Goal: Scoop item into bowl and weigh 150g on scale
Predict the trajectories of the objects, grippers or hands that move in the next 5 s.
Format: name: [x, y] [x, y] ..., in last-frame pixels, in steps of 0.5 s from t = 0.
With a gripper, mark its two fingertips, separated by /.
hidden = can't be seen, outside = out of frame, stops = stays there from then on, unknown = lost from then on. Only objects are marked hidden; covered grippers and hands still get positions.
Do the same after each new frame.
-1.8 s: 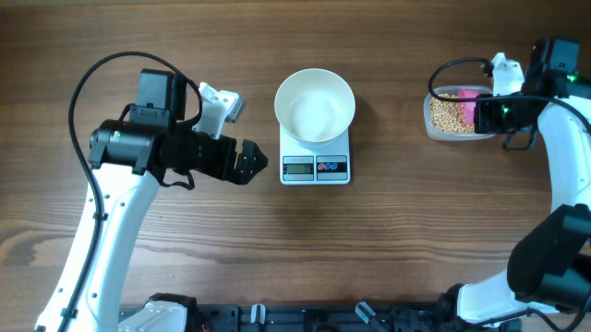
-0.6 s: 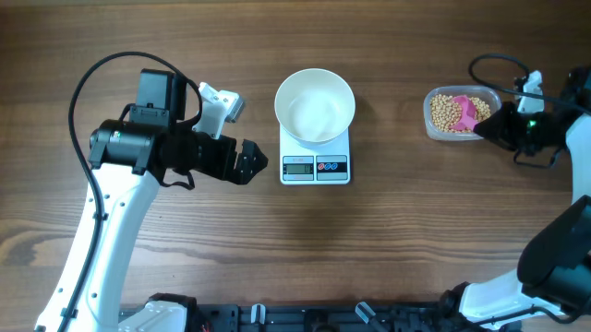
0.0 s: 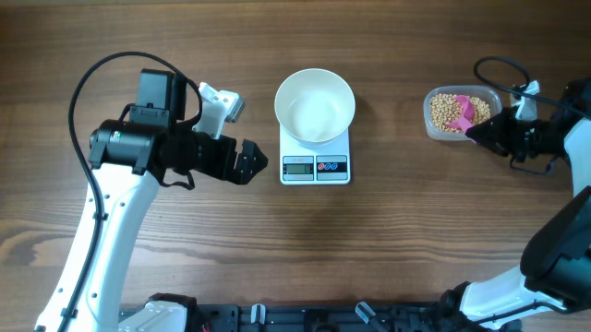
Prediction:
pink measuring scoop: [463, 114] [465, 111] [469, 109] [469, 106] [462, 96] [427, 90] [373, 79] [361, 59] [336, 76] [334, 78] [331, 80]
robot's right gripper: [468, 133]/[468, 133] [479, 131]/[479, 131] [487, 129]/[487, 130] [485, 131]/[485, 131] [484, 123]/[484, 123] [449, 116]/[449, 116] [392, 103]/[392, 103] [382, 88]/[382, 88] [351, 106]/[351, 106] [352, 112]/[353, 112] [345, 113]/[345, 113]

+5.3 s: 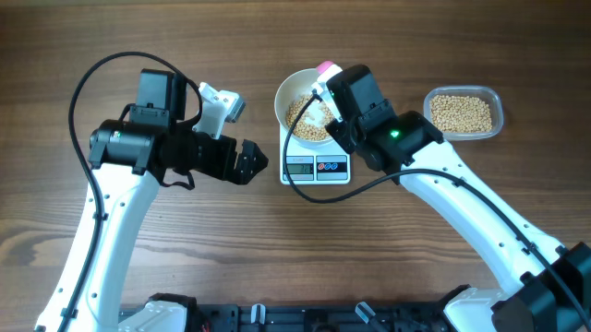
pink measuring scoop: [329, 81] hidden hidden hidden [477, 106] [464, 106] [456, 109] [458, 115] [458, 117] [462, 116] [466, 114]
robot's right gripper: [349, 109]/[350, 108] [406, 93]/[406, 93] [481, 114]/[481, 114] [488, 123]/[488, 123] [477, 131]/[477, 131] [458, 136]/[458, 136] [444, 135]/[445, 135] [454, 133]/[455, 133] [454, 136]/[454, 136] [464, 134]/[465, 134] [476, 134]/[476, 134]

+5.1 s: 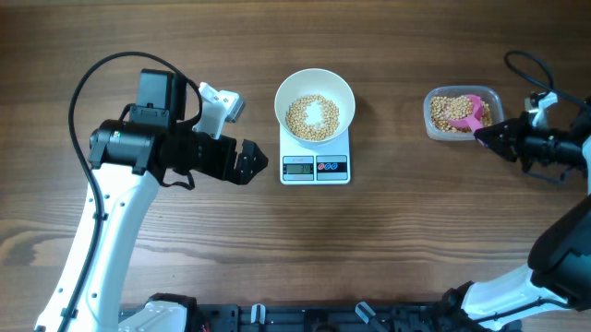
pink measuring scoop: [466, 113] [465, 112] [466, 110] [447, 103] [404, 99] [362, 92] [339, 100] [325, 103] [326, 91] [336, 80] [405, 75]
robot's right gripper: [476, 134]/[476, 134] [473, 134]/[473, 134] [481, 133]/[481, 134] [475, 134]/[475, 134] [429, 128]/[429, 128] [387, 115]/[387, 115] [347, 122]/[347, 123] [343, 128]/[343, 128] [342, 117]/[342, 117] [349, 113]/[349, 113] [426, 90]/[426, 90]

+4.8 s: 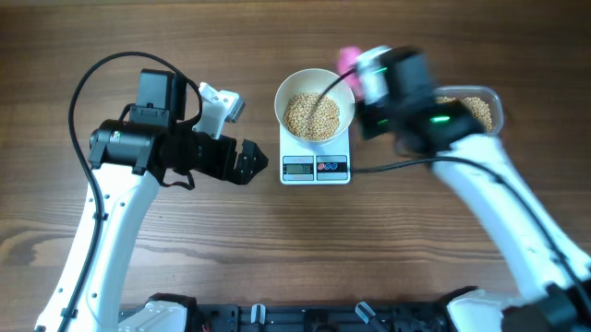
pink measuring scoop: [352, 71] [486, 81] [503, 95] [486, 98] [483, 104] [475, 107] [465, 110] [460, 113] [459, 116] [458, 119] [463, 114]
robot's right gripper: [372, 99]/[373, 99] [488, 113]/[489, 113] [500, 124]/[500, 124] [487, 125]/[487, 125] [486, 134]/[487, 134] [478, 140]/[479, 140] [458, 141]/[459, 141] [458, 136]/[458, 136] [451, 145]/[451, 145] [446, 144]/[446, 145] [457, 139]/[457, 139]

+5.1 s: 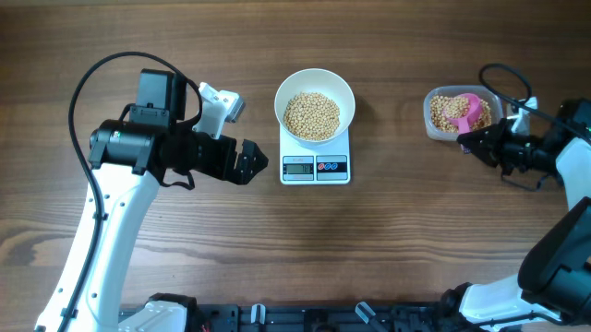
pink measuring scoop: [464, 113] [471, 105] [464, 94] [425, 79] [368, 65] [353, 79] [338, 93] [328, 98] [327, 93] [351, 91] [392, 91]
robot's right gripper: [461, 139]/[461, 139] [472, 135]/[472, 135] [469, 128]/[469, 128] [433, 116]/[433, 116] [367, 106]/[367, 106] [343, 117]/[344, 117] [341, 134]/[341, 134] [338, 128]/[338, 128] [346, 129]/[347, 129] [352, 126]/[352, 125] [356, 112]/[356, 112]

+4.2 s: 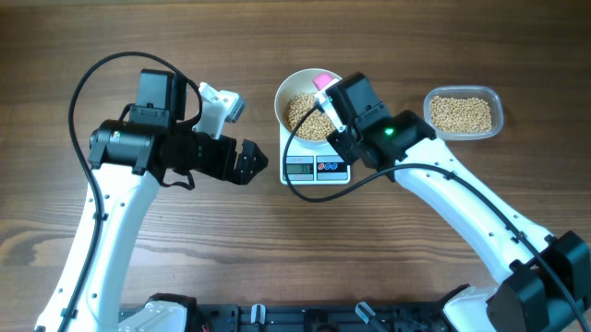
pink measuring scoop: [327, 90] [367, 91] [408, 91] [447, 92] [466, 97] [465, 96] [474, 96] [489, 103] [486, 106] [482, 110] [469, 111]
robot's right gripper: [350, 127]/[350, 127] [349, 123]/[349, 123] [385, 103]/[385, 103] [451, 133]/[451, 133] [471, 137]/[471, 137] [462, 129]/[462, 129] [465, 134]/[466, 134] [491, 136]/[491, 136] [486, 139]/[486, 139] [484, 142]/[485, 142] [469, 142]/[470, 142]

